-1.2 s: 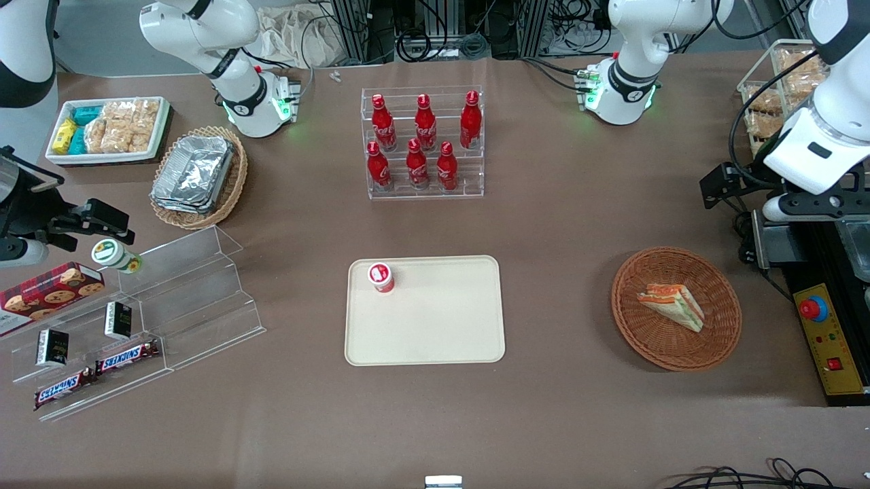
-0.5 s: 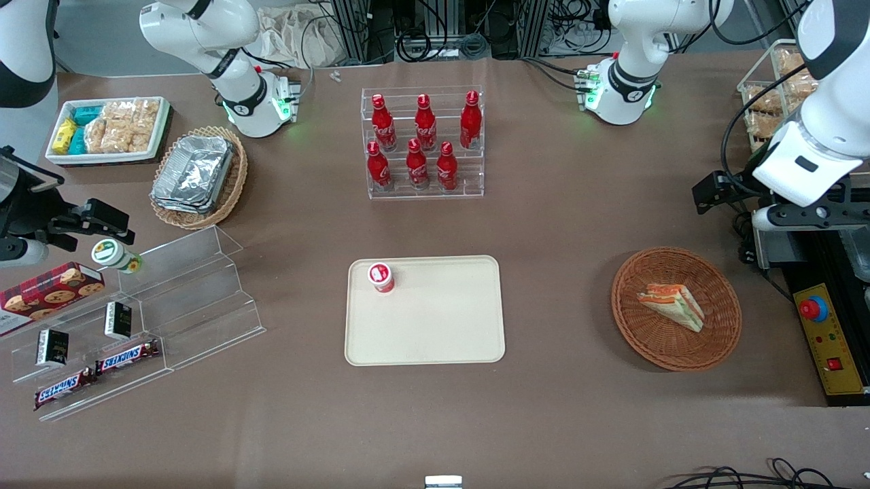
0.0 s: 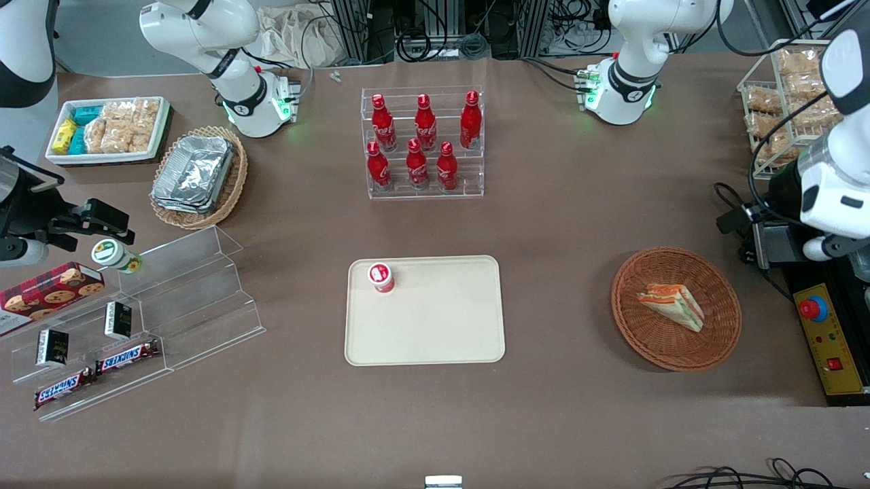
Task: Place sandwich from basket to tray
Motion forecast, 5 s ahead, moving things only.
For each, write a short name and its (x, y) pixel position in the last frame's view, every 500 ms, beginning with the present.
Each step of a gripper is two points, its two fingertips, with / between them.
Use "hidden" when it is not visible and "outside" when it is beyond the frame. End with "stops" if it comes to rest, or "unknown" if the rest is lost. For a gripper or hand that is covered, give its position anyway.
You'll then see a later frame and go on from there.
wrapped triangular sandwich: (673, 304) (673, 304) (673, 304) (673, 304) (673, 304) (689, 292) (658, 282) (562, 282) (494, 297) (476, 307) (476, 307)
gripper: (722, 233)/(767, 212) (718, 270)/(748, 238) (695, 303)/(716, 269) (676, 319)/(694, 287) (668, 316)/(682, 293) (684, 303)/(688, 296) (665, 281)/(671, 278) (547, 264)/(554, 263) (479, 283)/(486, 283) (474, 297)/(481, 298) (465, 307)/(500, 311)

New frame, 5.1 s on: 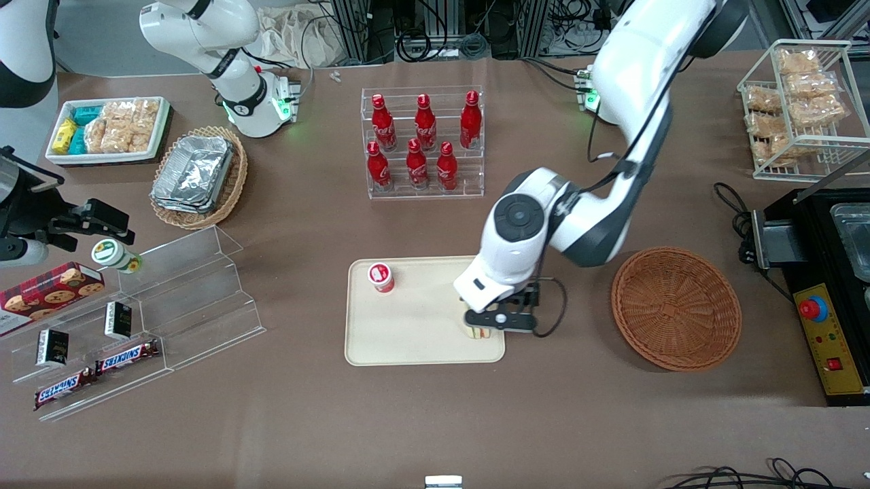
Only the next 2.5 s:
gripper: (475, 307)/(517, 310) (591, 291)/(643, 287) (698, 247)/(756, 253) (741, 233)/(801, 237) (735, 236)/(793, 242) unknown

